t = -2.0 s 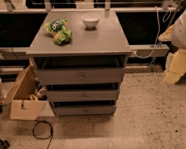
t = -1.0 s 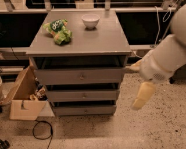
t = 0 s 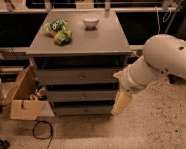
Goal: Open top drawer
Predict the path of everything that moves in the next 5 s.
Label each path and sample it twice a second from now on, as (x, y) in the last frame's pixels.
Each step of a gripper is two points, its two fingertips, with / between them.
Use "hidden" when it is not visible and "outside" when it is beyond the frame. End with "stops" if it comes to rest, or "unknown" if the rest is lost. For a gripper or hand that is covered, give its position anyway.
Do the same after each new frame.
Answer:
gripper with yellow fingers: (114, 75)/(115, 114) (104, 70)/(106, 105) (95, 65)/(97, 97) (89, 61)/(93, 91) (93, 60)/(96, 89) (99, 60)/(101, 88) (105, 61)/(106, 88) (105, 64)/(106, 88) (105, 69)/(105, 84) (105, 72)/(106, 82) (106, 74)/(106, 80)

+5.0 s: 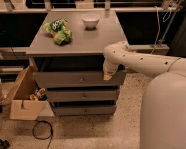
grey top drawer: (80, 72) (80, 72) (80, 72) (80, 72) (80, 72) (80, 72) (80, 75) (80, 76) stops
gripper with yellow fingers: (106, 74)/(106, 80) (105, 71)/(106, 82) (105, 69)/(105, 84) (104, 66)/(105, 87) (103, 63)/(103, 92) (104, 70)/(104, 86) (104, 76)/(105, 80) (105, 77)/(105, 82) (105, 78)/(105, 82) (105, 76)/(105, 84) (105, 70)/(106, 90)

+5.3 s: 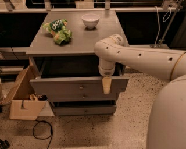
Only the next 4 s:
grey top drawer: (80, 77) (80, 77) (80, 77) (80, 78) (80, 82) (80, 86) (79, 88) stops
gripper with yellow fingers: (105, 66)/(107, 93) (106, 66)/(107, 95) (107, 69)/(108, 98) (108, 72)/(108, 97) (109, 79)/(109, 98) (111, 89)/(110, 100) (111, 94)/(110, 102) stops

